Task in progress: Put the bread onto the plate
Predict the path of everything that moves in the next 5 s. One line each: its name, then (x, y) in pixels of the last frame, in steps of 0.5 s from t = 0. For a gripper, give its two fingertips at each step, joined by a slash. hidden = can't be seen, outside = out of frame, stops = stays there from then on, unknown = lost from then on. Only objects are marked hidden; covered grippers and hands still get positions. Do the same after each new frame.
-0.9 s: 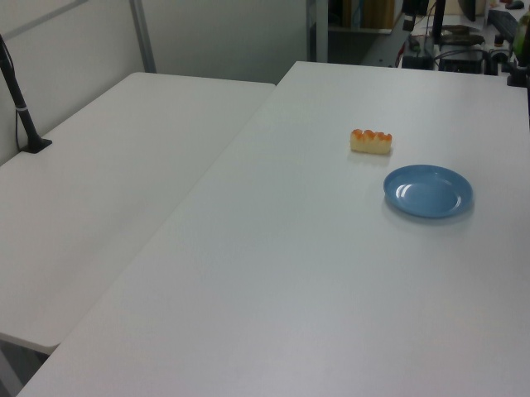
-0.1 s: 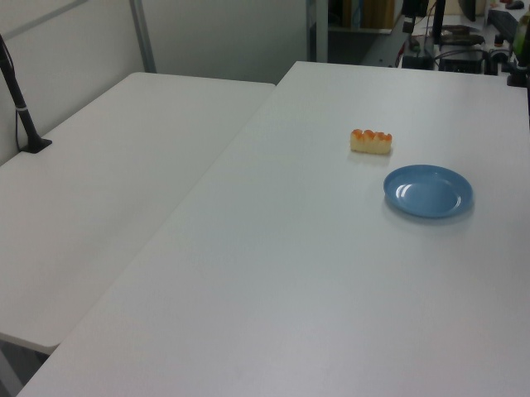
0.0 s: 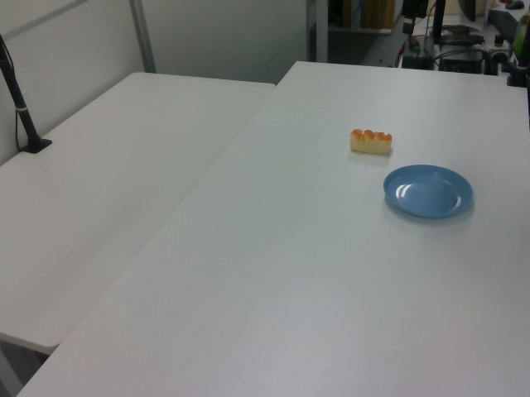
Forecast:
bread with orange top: (371, 141) (371, 141) (371, 141) (371, 141) (371, 141) (371, 141) (371, 141) (371, 141) (372, 138) (383, 121) (414, 120)
gripper: (420, 18)/(408, 34) (419, 23)/(407, 38) (423, 25)/(412, 41) (426, 26)/(420, 42) (411, 26)/(403, 42) (393, 66)/(383, 82) (383, 101)/(374, 117) (380, 125)/(371, 142) (376, 142)/(372, 150) (384, 124)/(382, 128) (424, 115)/(424, 120)

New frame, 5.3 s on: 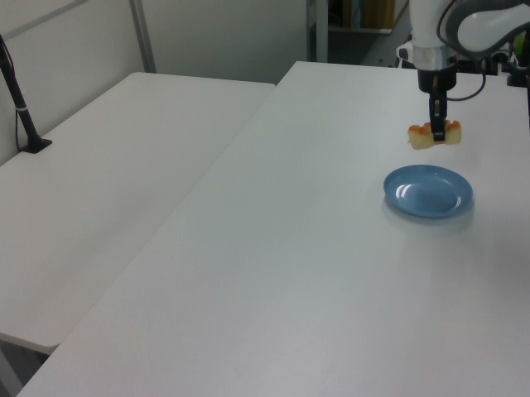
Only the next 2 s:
bread with orange top: (435, 135) (425, 167) (421, 185) stops
gripper: (439, 136)/(439, 141) (429, 170)/(428, 175) (425, 185)/(421, 197) (428, 162)/(420, 184) (414, 80)/(399, 97)

